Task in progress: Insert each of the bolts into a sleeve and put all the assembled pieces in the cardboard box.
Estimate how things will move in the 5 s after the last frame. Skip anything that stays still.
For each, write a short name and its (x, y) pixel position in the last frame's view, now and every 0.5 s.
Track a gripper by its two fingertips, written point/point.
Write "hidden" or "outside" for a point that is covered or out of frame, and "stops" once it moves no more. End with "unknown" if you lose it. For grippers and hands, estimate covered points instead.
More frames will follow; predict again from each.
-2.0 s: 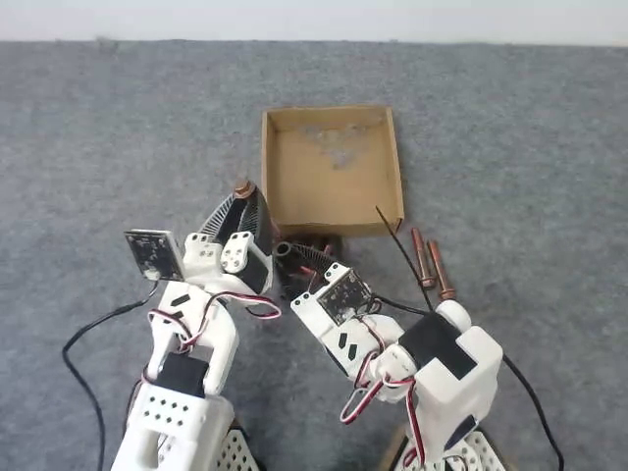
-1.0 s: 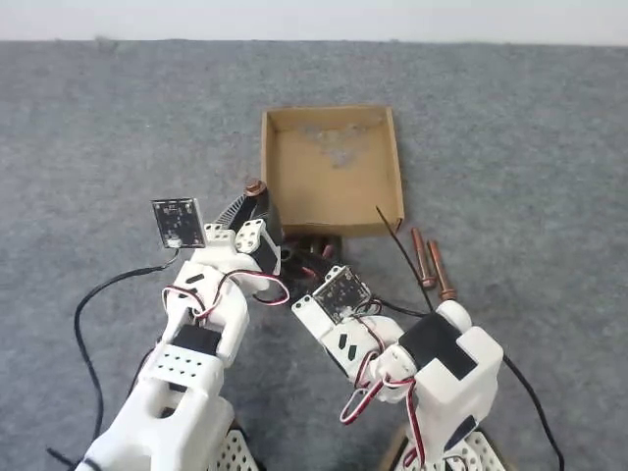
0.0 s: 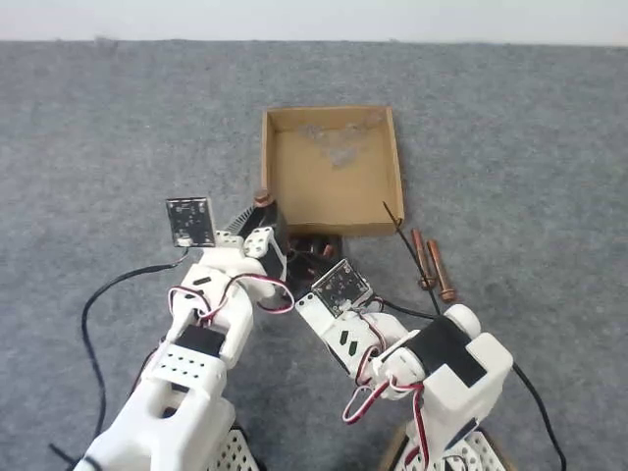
copper bolt: (267, 209) (278, 220) (282, 224) (284, 224) (285, 224) (295, 224) (306, 224) (317, 224) (319, 228) (322, 232) (324, 230)
black sleeve: (290, 258) (290, 258) (294, 251) (296, 246) (296, 244) (304, 239) (311, 235) (319, 230) (320, 229) stops
left gripper: (255, 205)/(273, 201) (267, 215)/(285, 212) (271, 218)/(289, 216) (273, 218)/(291, 216) (274, 218)/(291, 216) (284, 222)/(301, 221) (293, 227)/(310, 226) (303, 232)/(320, 231) (282, 228)/(313, 236) (261, 225)/(306, 241) (219, 222)/(248, 218)
right gripper: (284, 263)/(298, 253) (284, 263)/(298, 253) (288, 256)/(302, 246) (290, 250)/(304, 240) (290, 249)/(304, 238) (298, 244)/(312, 234) (305, 239)/(320, 229) (312, 235)/(328, 225) (314, 234)/(329, 224) stops

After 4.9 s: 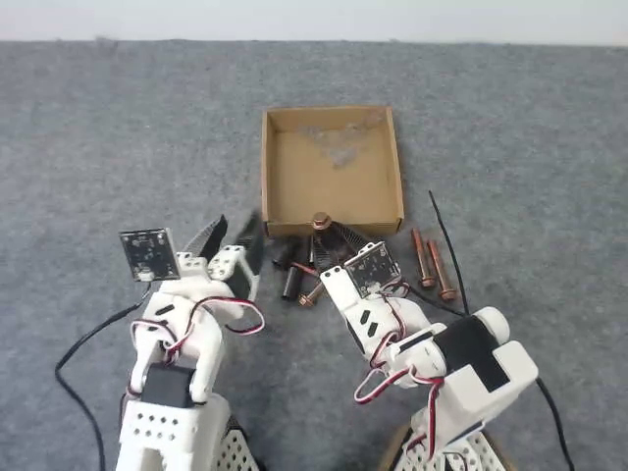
copper bolt: (322, 232) (334, 225) (353, 182) (357, 155) (375, 176) hidden hidden hidden hidden (383, 190) (383, 190)
black sleeve: (322, 229) (334, 222) (353, 180) (355, 147) hidden hidden hidden hidden hidden (382, 180) (382, 180)
left gripper: (223, 216)/(257, 212) (205, 244)/(212, 243) (208, 249)/(215, 249) stops
right gripper: (315, 234)/(331, 224) (326, 226)/(342, 218) (344, 183)/(364, 175) (346, 148)/(365, 141) (365, 172)/(384, 167) (366, 179)/(386, 173) (366, 186)/(389, 179) (358, 199)/(381, 192) (313, 235)/(334, 228) (281, 258)/(304, 251) (277, 274)/(300, 268)

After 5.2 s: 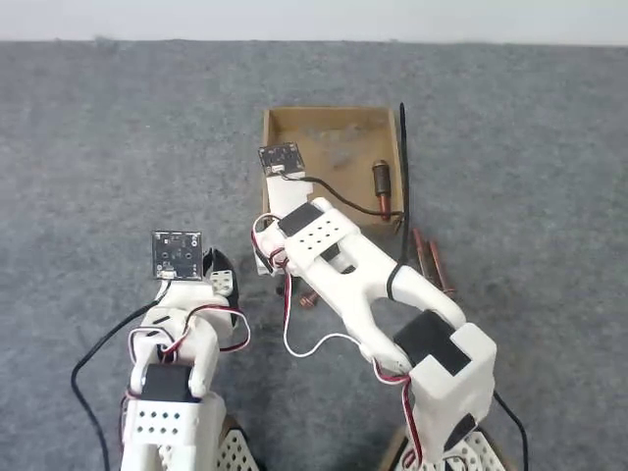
left gripper: (209, 250)/(216, 250) (209, 250)/(216, 250) (209, 250)/(216, 250) (209, 250)/(216, 250) (209, 250)/(216, 250) (209, 250)/(216, 250) (209, 250)/(216, 250) (209, 250)/(216, 250) (209, 251)/(216, 251) (210, 251)/(217, 251) (221, 252)/(231, 252)
right gripper: (279, 279)/(301, 273) (285, 292)/(308, 288) (284, 291)/(306, 286) (284, 289)/(304, 284) (304, 277)/(323, 271) (367, 292)/(386, 288) (401, 307)/(419, 303) (404, 311)/(422, 307) (405, 312)/(424, 308) (413, 310)/(431, 304) (417, 305)/(436, 300)

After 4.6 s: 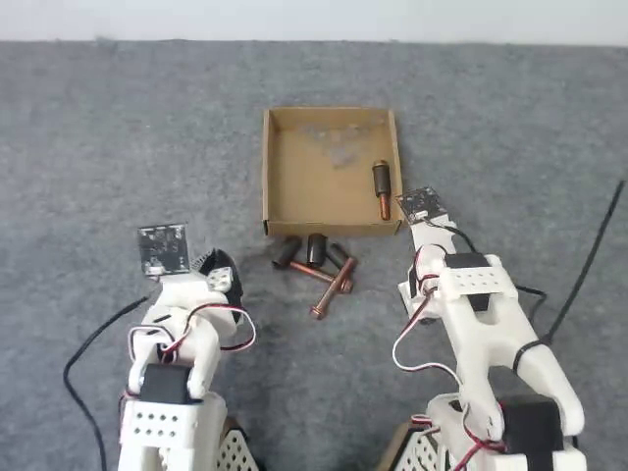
copper bolt: (333, 288) (333, 288) (333, 288) (333, 288) (333, 288) hidden (283, 340) (283, 341) (283, 339) (277, 329) (272, 319)
left gripper: (212, 250)/(219, 250) (223, 253)/(234, 253) (281, 286)/(299, 292) (308, 294)/(329, 303) (320, 292)/(334, 299) (269, 297)/(281, 306) (261, 338)/(265, 351) (261, 339)/(265, 352) (260, 337)/(265, 350) (257, 322)/(258, 334) (255, 307)/(252, 319)

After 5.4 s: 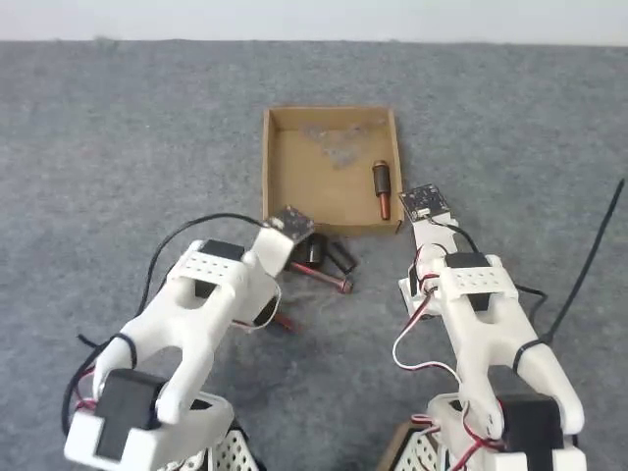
copper bolt: (268, 311) (271, 304) (274, 297) (274, 297) (274, 297) (275, 296) (266, 297) (258, 296) stops
left gripper: (252, 295)/(247, 306) (253, 291)/(262, 299) (253, 287)/(277, 292) (255, 285)/(286, 290) (254, 288)/(283, 290) (256, 289)/(282, 289) (255, 287)/(274, 288) (251, 284)/(267, 286) (250, 284)/(266, 286) (248, 280)/(269, 282) (249, 274)/(273, 276)

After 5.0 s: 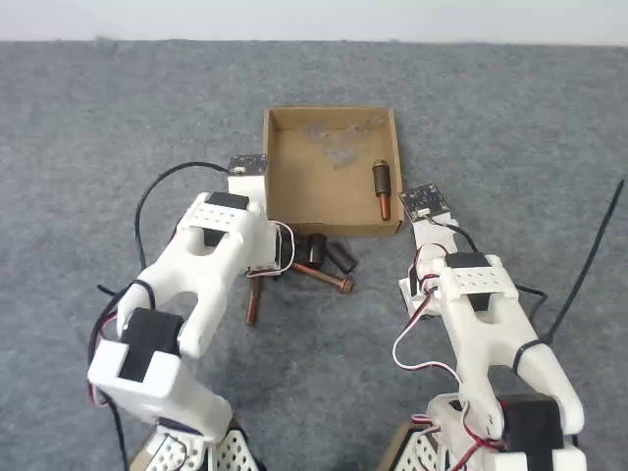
black sleeve: hidden hidden hidden hidden hidden (371, 149) (368, 166) (339, 217) (324, 241) (316, 252) (315, 253)
copper bolt: (256, 295) (255, 293) (248, 286) (245, 284) (245, 284) (245, 284) (245, 284) (245, 284) (245, 284) (245, 274) (245, 259)
left gripper: (249, 274)/(273, 276) (249, 275)/(266, 277) (241, 275)/(256, 276) (238, 275)/(253, 276) (238, 275)/(253, 276) (238, 275)/(253, 276) (238, 275)/(253, 276) (238, 275)/(253, 276) (238, 275)/(253, 276) (238, 265)/(253, 266) (237, 251)/(252, 252)
right gripper: (417, 304)/(436, 299) (417, 304)/(436, 299) (416, 295)/(434, 290) (400, 260)/(419, 255) (378, 214)/(396, 207) (360, 150)/(381, 143) (358, 167)/(379, 160) (330, 219)/(349, 210) (315, 244)/(333, 234) (308, 256)/(325, 245) (307, 257)/(325, 246)

